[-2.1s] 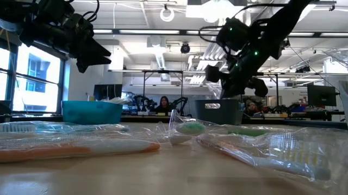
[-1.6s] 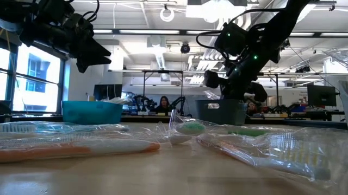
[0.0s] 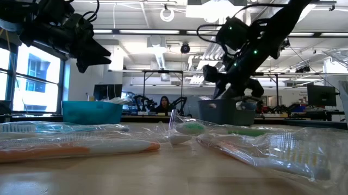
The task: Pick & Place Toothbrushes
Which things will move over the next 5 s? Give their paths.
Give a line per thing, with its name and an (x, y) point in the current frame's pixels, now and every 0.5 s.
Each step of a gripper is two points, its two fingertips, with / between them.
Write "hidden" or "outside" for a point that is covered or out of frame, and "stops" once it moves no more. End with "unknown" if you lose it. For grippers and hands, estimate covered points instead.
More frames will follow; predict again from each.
robot's left gripper: (111, 61)/(110, 54) (111, 61)/(110, 54) (111, 61)/(110, 54) (110, 60)/(110, 51) (109, 55)/(109, 44) (94, 53)/(93, 38) (99, 46)/(99, 29) (98, 57)/(100, 42) (87, 71)/(94, 57) (84, 72)/(93, 62) (78, 87)/(87, 79)
robot's right gripper: (214, 99)/(220, 100) (212, 72)/(215, 73) (206, 62)/(206, 62) (210, 49)/(210, 49) (231, 49)/(231, 50) (219, 36)/(219, 36) (222, 49)/(222, 49) (229, 27)/(229, 27) (239, 36)/(239, 36) stops

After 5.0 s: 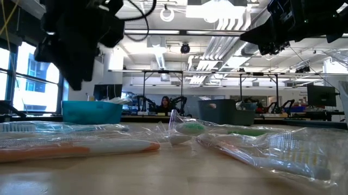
wrapped blue toothbrush: (63, 129) (63, 129) (63, 129) (63, 129) (64, 129) (79, 116) (134, 87) (178, 56) (189, 40) (190, 39) (191, 43)
robot's left gripper: (78, 87)/(87, 79) (77, 104)/(85, 99) (72, 120)/(81, 115) (72, 137)/(82, 134) (71, 136)/(76, 134) (85, 121)/(86, 121) (136, 84)/(136, 84) (182, 53)/(182, 53) (189, 38)/(190, 38) stops
robot's right gripper: (240, 38)/(240, 38) (240, 38)/(240, 38) (240, 38)/(240, 38) (240, 38)/(240, 38) (240, 38)/(240, 38) (240, 38)/(240, 38) (240, 36)/(240, 36) (239, 37)/(239, 37) (230, 39)/(230, 39) (218, 36)/(218, 37) (212, 26)/(210, 34)

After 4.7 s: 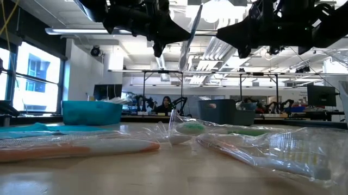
wrapped blue toothbrush: (190, 40) (192, 44) (192, 44) (192, 43) (192, 43) (192, 44) (198, 47) (222, 41) (262, 25) (303, 8) (327, 17)
robot's left gripper: (190, 38)/(190, 37) (192, 41)/(192, 40) (191, 43)/(192, 43) (191, 44)/(191, 43) (191, 44)/(191, 43) (190, 48)/(192, 42) (185, 56)/(187, 51) (156, 52)/(157, 47) (116, 43)/(115, 37) (111, 44)/(109, 38) (110, 46)/(108, 40)
robot's right gripper: (217, 32)/(216, 36) (203, 28)/(202, 38) (191, 30)/(190, 38) (190, 31)/(190, 32) (190, 31)/(190, 32) (190, 31)/(190, 32) (192, 42)/(192, 42) (210, 28)/(210, 29) (218, 18)/(218, 20) (262, 8)/(263, 11) (332, 21)/(333, 23)

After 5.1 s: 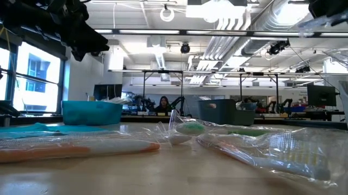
wrapped blue toothbrush: (333, 21) (343, 42) (343, 76) stops
robot's left gripper: (109, 48)/(108, 42) (105, 55)/(104, 49) (105, 56)/(104, 49) (105, 55)/(104, 48) (105, 55)/(105, 49) (107, 51)/(106, 46) (107, 51)/(106, 46) (107, 51)/(106, 46) (109, 47)/(107, 43) (109, 47)/(107, 43) (107, 46)/(105, 38)
robot's right gripper: (333, 19)/(335, 21) outside outside outside outside/(301, 3) (265, 8)/(265, 8) (251, 15)/(251, 15) (262, 17)/(262, 17) (261, 15)/(261, 15) (251, 12)/(251, 12) (253, 9)/(252, 9)

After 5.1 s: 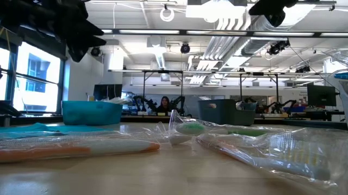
robot's left gripper: (106, 43)/(103, 34) (93, 30)/(87, 18) (98, 36)/(94, 23) (106, 37)/(103, 27) (111, 25)/(108, 12) (121, 32)/(121, 20) (145, 50)/(146, 42) (130, 44)/(131, 39) (119, 51)/(119, 48) (109, 49)/(108, 46) (103, 39)/(102, 34)
robot's right gripper: (250, 13)/(250, 13) (256, 6)/(256, 6) outside (274, 14)/(274, 14) outside outside (275, 9)/(275, 9) (275, 10)/(275, 11) (271, 11)/(271, 11) (250, 9)/(250, 9) (231, 21)/(231, 21)

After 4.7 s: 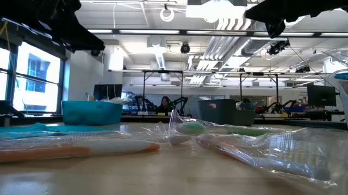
wrapped green toothbrush: (239, 131) (239, 131) (239, 131) (239, 131) (241, 131) (244, 129) (236, 112) (231, 61) (236, 31) (212, 49) (192, 48)
robot's left gripper: (105, 46)/(104, 43) (102, 37)/(101, 33) (102, 37)/(101, 33) (102, 37)/(101, 33) (102, 38)/(101, 34) (102, 40)/(100, 36) (102, 40)/(100, 36) (101, 40)/(100, 36) (101, 41)/(100, 37) (106, 38)/(106, 34) (106, 43)/(106, 39)
robot's right gripper: (244, 15)/(244, 15) (222, 26)/(222, 26) (222, 62)/(222, 62) (240, 95)/(231, 99) (247, 125)/(233, 126) (253, 141)/(242, 140) (245, 130)/(243, 130) (225, 55)/(225, 55) (236, 31)/(236, 31) (212, 49)/(212, 49) (192, 48)/(192, 48)

